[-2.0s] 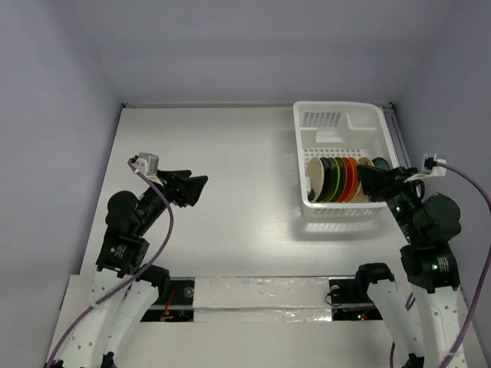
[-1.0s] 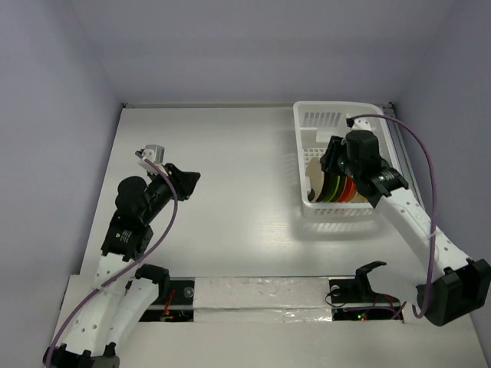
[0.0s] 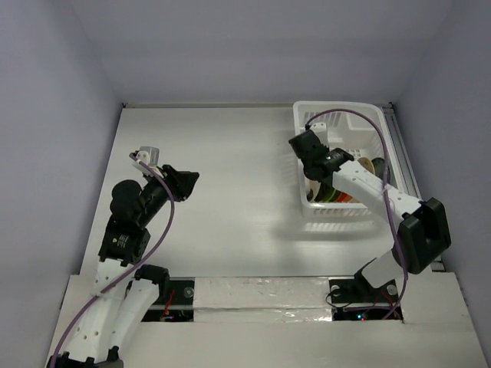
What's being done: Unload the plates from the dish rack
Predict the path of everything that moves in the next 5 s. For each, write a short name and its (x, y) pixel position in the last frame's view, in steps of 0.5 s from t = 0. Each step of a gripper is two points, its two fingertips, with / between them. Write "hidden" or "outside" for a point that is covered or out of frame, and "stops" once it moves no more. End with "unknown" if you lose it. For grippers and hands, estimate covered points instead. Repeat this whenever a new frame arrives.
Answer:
cream plate with dark patch: (315, 179) (314, 175) (286, 147) (220, 176) (208, 190) (212, 194) stops
black plate: (322, 179) (322, 179) (322, 179) (322, 179) (322, 179) (322, 179) (322, 179) (322, 179) (322, 179) (323, 177) (325, 166)
robot's left gripper: (189, 171)/(196, 172) (189, 172)/(197, 173) (184, 170)/(192, 171) (176, 169)/(184, 169) (177, 169)/(185, 168) (177, 169)/(185, 168) (178, 169)/(186, 169) (178, 169)/(186, 169) (180, 169)/(188, 169) (185, 177)/(194, 178) (187, 179)/(196, 180)
robot's right gripper: (318, 169)/(319, 169) (322, 162)/(323, 162) (320, 135)/(320, 135) (220, 163)/(220, 163) (226, 181)/(227, 181) (230, 187)/(235, 186) (248, 164)/(248, 164) (318, 162)/(331, 163) (324, 173)/(332, 173) (334, 174)/(334, 174) (338, 160)/(338, 160)

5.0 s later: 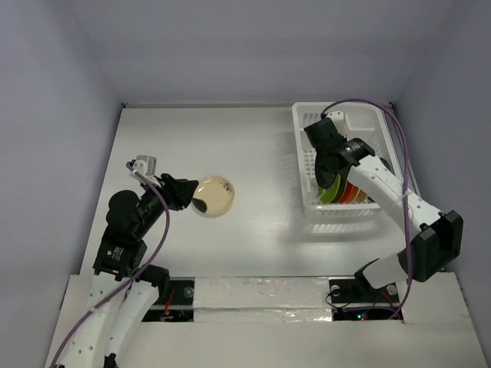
black plate: (325, 166) (276, 146) (218, 171) (210, 191) stops
lime green plate: (329, 181) (329, 181) (329, 181) (329, 181) (329, 181) (329, 181) (329, 181) (329, 181) (330, 175) (331, 165) (290, 140)
robot's right gripper: (338, 160)/(339, 160) (310, 139)/(311, 139) (226, 172)/(226, 172) (224, 188)/(224, 188) (222, 193)/(235, 195) (285, 162)/(285, 162) (343, 169)/(349, 171) (338, 173)/(344, 174) (342, 176)/(342, 176) (345, 163)/(345, 163) (309, 140)/(309, 140)

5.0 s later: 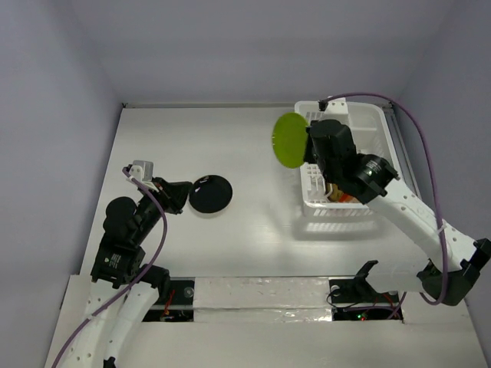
lime green plate: (291, 140) (211, 186) (208, 192) stops
yellow patterned plate with brown rim: (336, 180) (336, 180) (336, 180) (336, 180) (336, 180) (336, 180) (338, 177) (329, 164) (277, 141) (213, 183) (211, 189)
robot's right gripper: (308, 140)/(308, 140) (222, 184)/(222, 184) (219, 192)/(222, 192) (236, 176)/(245, 178) (333, 163)/(340, 165) (347, 176)/(350, 176) (351, 175)/(351, 175) (352, 162)/(352, 162) (296, 142)/(296, 142) (224, 185)/(224, 185) (223, 186)/(226, 186)

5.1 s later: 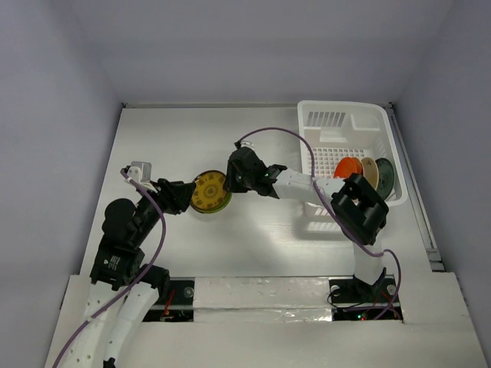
orange plate: (346, 179) (346, 179) (346, 179) (346, 179) (348, 179) (337, 169) (282, 150) (217, 172) (209, 187) (210, 192) (210, 192)
robot's right gripper: (224, 186)/(228, 186) (239, 178)/(246, 178) (347, 151)/(347, 151) (355, 174)/(360, 175) (356, 174)/(357, 175) (354, 166)/(354, 166) (304, 148)/(304, 148) (227, 169)/(227, 169) (225, 187)/(227, 187) (228, 180)/(243, 182) (347, 150)/(352, 153)

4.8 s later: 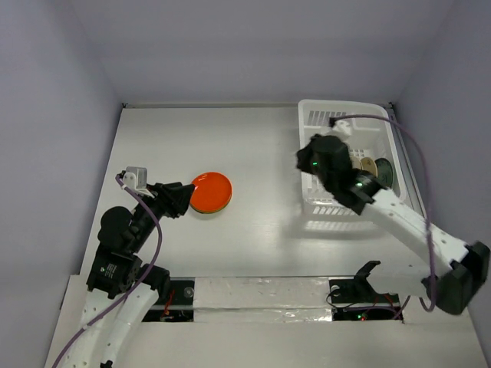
cream plate with dark patch: (351, 179) (351, 179) (351, 179) (352, 177) (347, 168) (287, 153) (204, 185) (203, 188) (208, 190) stops
robot's right gripper: (297, 152)/(297, 152) (352, 168)/(365, 172) (358, 175)/(366, 176) (364, 176)/(364, 176) (365, 165)/(365, 165) (303, 147)/(303, 147) (221, 183)/(221, 183) (221, 186)/(222, 186) (221, 182)/(237, 182) (300, 155)/(300, 155) (366, 171)/(384, 179)

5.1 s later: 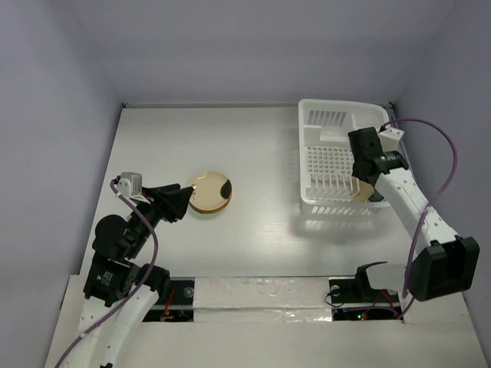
tan plate with small motifs: (364, 179) (364, 179) (362, 176) (358, 159) (304, 134) (237, 163) (210, 185) (209, 190) stops
robot's right gripper: (367, 174)/(384, 180) (371, 175)/(378, 176) (377, 175)/(377, 175) (377, 158)/(377, 158) (326, 139)/(326, 139) (238, 167)/(238, 167) (222, 182)/(226, 182) (256, 170)/(256, 170) (381, 155)/(389, 163) (385, 171)/(392, 176) (389, 171)/(391, 172)

